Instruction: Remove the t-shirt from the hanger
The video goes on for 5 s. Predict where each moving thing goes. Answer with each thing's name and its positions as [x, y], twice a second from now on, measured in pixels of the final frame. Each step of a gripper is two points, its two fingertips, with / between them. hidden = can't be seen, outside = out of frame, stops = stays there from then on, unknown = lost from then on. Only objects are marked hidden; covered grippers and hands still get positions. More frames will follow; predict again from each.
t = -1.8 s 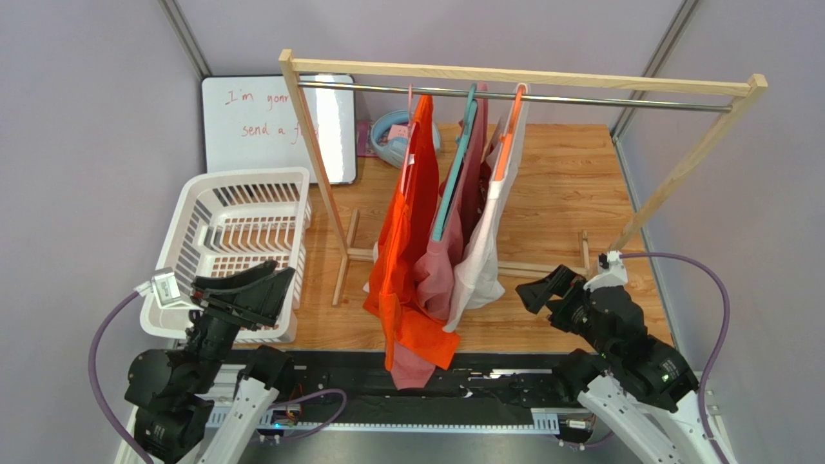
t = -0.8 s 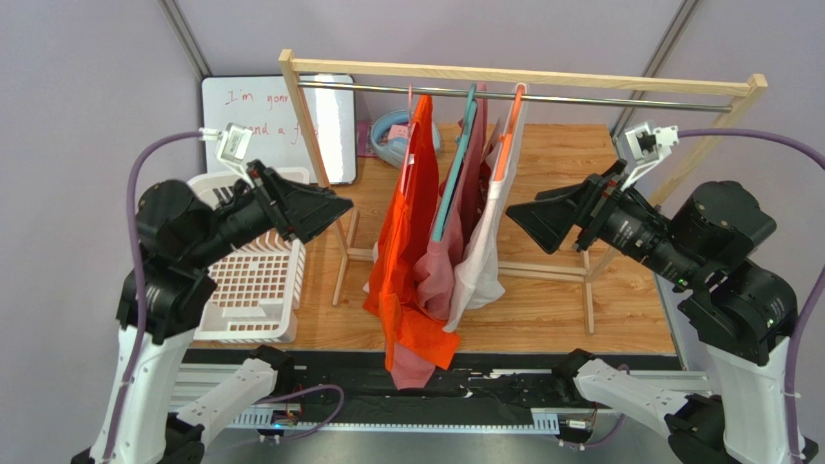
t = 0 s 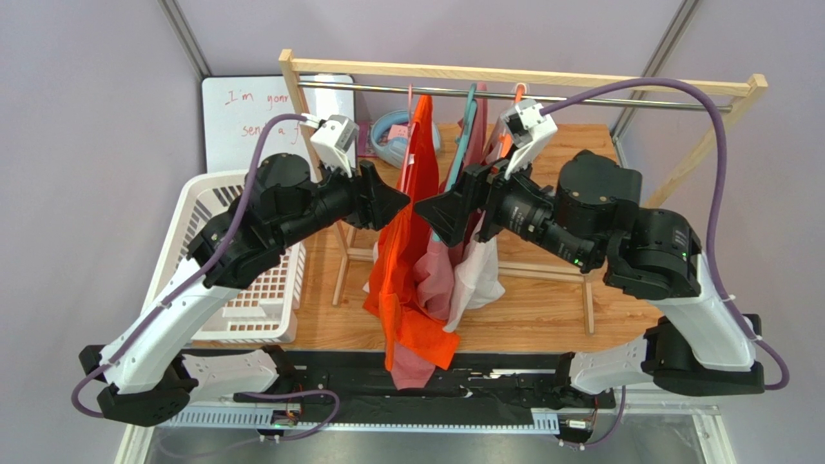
orange t-shirt: [406, 247] [395, 246] [379, 250] [387, 243] [399, 194] [384, 183] [353, 241] [332, 284] [332, 276] [334, 279] [332, 289]
pink wire hanger: [409, 150] [396, 149] [382, 153] [386, 156] [382, 125] [357, 128] [352, 176] [356, 211] [346, 209] [340, 211] [340, 218]
dusty pink t-shirt: [441, 253] [441, 253] [440, 253] [441, 255] [439, 255] [434, 255] [425, 253] [419, 251] [422, 253] [430, 254] [435, 254]
teal hanger: [456, 162] [457, 162] [459, 162] [461, 166] [457, 162] [453, 154] [449, 146] [446, 142] [450, 145] [455, 151] [456, 153]
robot's left gripper: [388, 190]/[409, 198] [396, 203]/[396, 203] [368, 196]/[368, 196] [363, 201]/[363, 201] [377, 172]/[377, 172] [361, 165]/[361, 165] [330, 218]/[330, 218] [340, 252]/[340, 252] [333, 251]/[333, 251] [322, 249]/[322, 249] [326, 251]/[326, 251]
robot's right gripper: [418, 203]/[452, 185] [401, 190]/[441, 174] [405, 191]/[444, 173] [402, 186]/[442, 167] [398, 175]/[440, 157] [394, 173]/[435, 153] [360, 197]/[394, 168] [328, 189]/[361, 162] [326, 207]/[359, 181] [319, 197]/[356, 172] [313, 187]/[325, 178]

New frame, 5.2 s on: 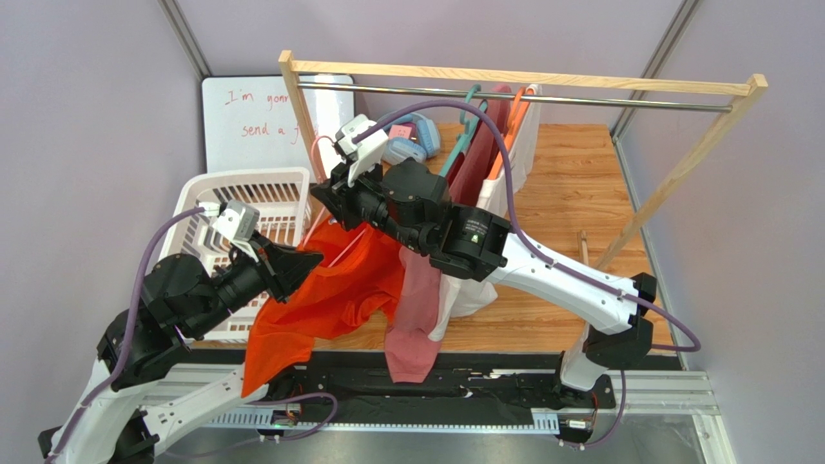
orange t-shirt: [330, 291] [335, 272] [338, 262] [329, 261] [333, 260] [343, 268] [360, 269] [366, 276] [369, 277] [368, 276] [350, 266]
pink wire hanger: [339, 220] [344, 209] [359, 197] [371, 187] [379, 183] [365, 196] [367, 232] [390, 237] stops
robot's left gripper: [322, 252]/[324, 253] [275, 275]/[290, 285] [276, 287]/[276, 287] [222, 293]/[222, 293] [215, 294]/[215, 294] [270, 267]/[270, 267] [346, 245]/[346, 245] [357, 273]/[390, 275] [371, 282]/[400, 283] [379, 289]/[380, 289] [339, 259]/[339, 259]
robot's right gripper: [320, 183]/[320, 183] [341, 163]/[341, 163] [361, 146]/[361, 146] [383, 142]/[383, 142] [404, 136]/[404, 136] [378, 152]/[378, 152] [376, 177]/[376, 177] [404, 174]/[404, 174] [400, 179]/[400, 179] stops

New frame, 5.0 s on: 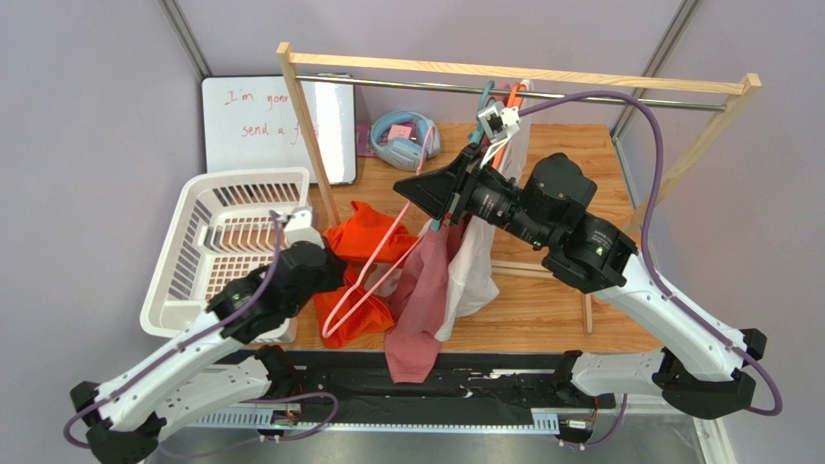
orange t-shirt: [357, 268] [266, 241] [235, 245] [255, 269] [242, 275] stops
pink wire hanger: [388, 238] [388, 239] [386, 240] [379, 244] [368, 253] [361, 256] [355, 256] [356, 266] [337, 334] [346, 363] [346, 363]
dusty pink t-shirt: [436, 254] [433, 254] [433, 254] [432, 254] [428, 254] [422, 252] [417, 249] [414, 248] [418, 247] [429, 251] [434, 251]
teal hanger: [464, 153] [464, 153] [464, 153] [464, 153] [461, 150] [454, 146] [449, 141] [444, 138] [447, 138] [456, 144] [460, 153]
robot's left gripper: [345, 263]/[345, 263] [224, 210]/[224, 210] [219, 230]/[219, 230] [203, 265]/[243, 243] [240, 248]/[274, 242] [327, 255]/[337, 276] [354, 265]/[356, 278] [356, 264]/[356, 264] [348, 249]/[348, 249] [300, 262]/[301, 262] [282, 264]/[284, 264]
robot's right gripper: [401, 181]/[401, 181] [400, 181]/[400, 181] [397, 183]/[397, 183] [391, 187]/[391, 187] [367, 197]/[367, 197] [357, 202]/[357, 202] [347, 195]/[347, 195] [343, 190]/[346, 186] [358, 188]/[370, 175] [354, 311]/[366, 280] [354, 370]/[362, 353]

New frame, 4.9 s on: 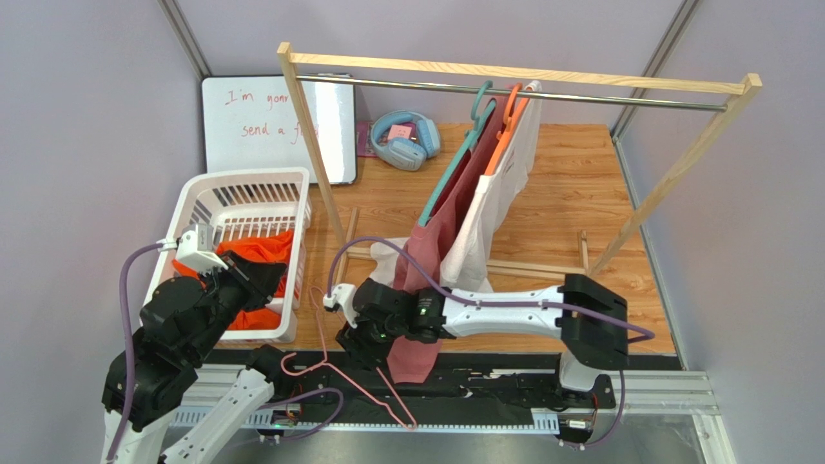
pink wire hanger: [346, 363] [346, 363] [340, 342] [342, 303] [355, 281] [358, 262] [372, 240] [352, 217] [348, 158] [341, 137] [341, 130]
robot's left gripper: [283, 263]/[284, 263] [281, 265]/[283, 264] [278, 267]/[284, 265] [254, 278]/[267, 280] [267, 279]/[280, 281] [275, 281]/[287, 283] [277, 281]/[289, 283] [284, 283]/[301, 286] [292, 283]/[308, 287] stops
robot's right gripper: [353, 366]/[361, 348] [350, 393]/[357, 376] [348, 370]/[348, 370] [339, 318]/[339, 318] [357, 301]/[357, 301] [341, 263]/[341, 263] [395, 266]/[395, 266] [346, 238]/[346, 238] [341, 176]/[341, 176] [333, 159]/[333, 159] [333, 148]/[333, 148]

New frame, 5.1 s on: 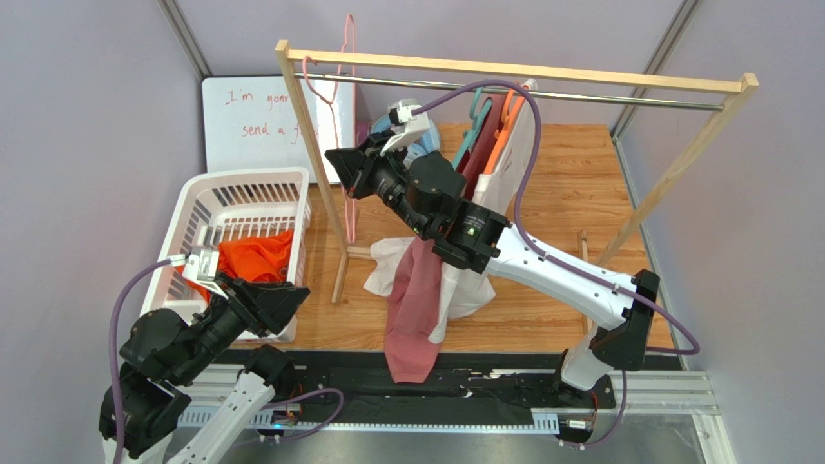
pink wire hanger: [342, 129] [344, 136] [342, 160] [354, 162] [339, 164] [342, 164] [332, 164] [329, 158] [328, 157] [332, 164] [332, 164]
dusty pink t-shirt: [431, 254] [428, 254] [430, 254] [434, 254] [439, 254] [438, 254] [436, 252] [438, 233] [436, 221] [425, 207] [423, 212]
teal hanger: [459, 151] [459, 151] [464, 151] [470, 154] [472, 157] [468, 156] [461, 156] [455, 156] [446, 152] [424, 145] [420, 152]
white t-shirt with red print: [478, 224] [477, 224] [479, 224] [481, 225] [482, 227] [481, 227] [481, 217] [482, 211] [480, 205] stops
robot's left gripper: [293, 282]/[309, 287] [293, 283]/[309, 287] [296, 284]/[312, 288] [303, 281]/[318, 286] [311, 279]/[325, 283] [341, 285]/[350, 292] [351, 288]/[357, 297] [353, 289]/[358, 297] [353, 289]/[358, 297] [352, 288]/[357, 296] [362, 290]/[369, 296]
robot's right gripper: [333, 149]/[333, 149] [335, 152]/[335, 152] [328, 164]/[344, 162] [354, 191]/[390, 179] [434, 177]/[472, 159] [448, 173]/[472, 169] [437, 170]/[457, 171] [445, 173]/[446, 173] [437, 177]/[437, 177] [423, 177]/[423, 177] [418, 183]/[418, 183]

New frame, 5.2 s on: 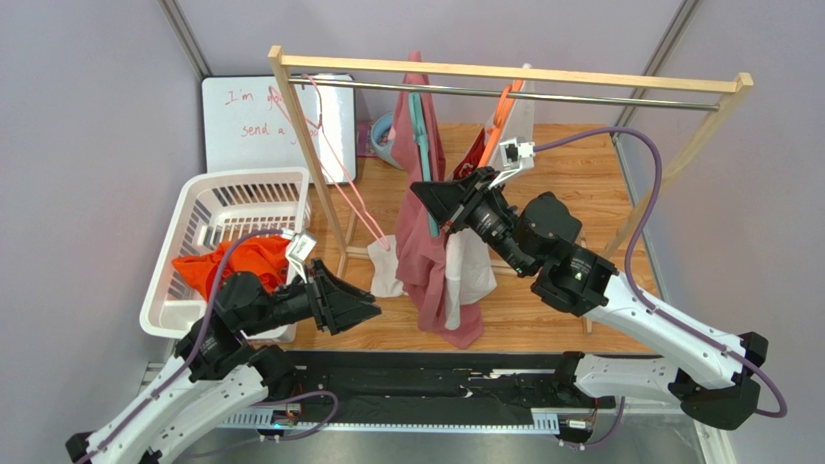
dusty pink t-shirt: [424, 217] [424, 236] [428, 237] [431, 237] [431, 240] [429, 247] [423, 260] [417, 272] stops
teal hanger: [423, 156] [420, 176] [428, 175] [437, 180] [446, 187] [461, 205] [476, 247] [482, 275] [485, 262] [467, 218] [446, 187]
white t-shirt with red print: [478, 205] [480, 206] [478, 206] [476, 205] [481, 208] [482, 217] [471, 223] stops
robot's left gripper: [375, 297]/[382, 307] [399, 288]/[412, 307] [419, 272]/[433, 282] [420, 286]/[420, 286] [400, 303]/[400, 303] [385, 288]/[385, 288] [385, 281]/[385, 281] [379, 273]/[379, 273] [369, 275]/[369, 275] [383, 290]/[383, 290] [375, 294]/[375, 294]
robot's right gripper: [416, 184]/[416, 184] [410, 196]/[410, 196] [418, 194]/[418, 194] [423, 198]/[423, 198] [446, 181]/[446, 181] [452, 199]/[452, 199] [478, 253]/[478, 253] [480, 294]/[480, 294] [507, 291]/[507, 291] [474, 236]/[474, 236] [418, 194]/[418, 194]

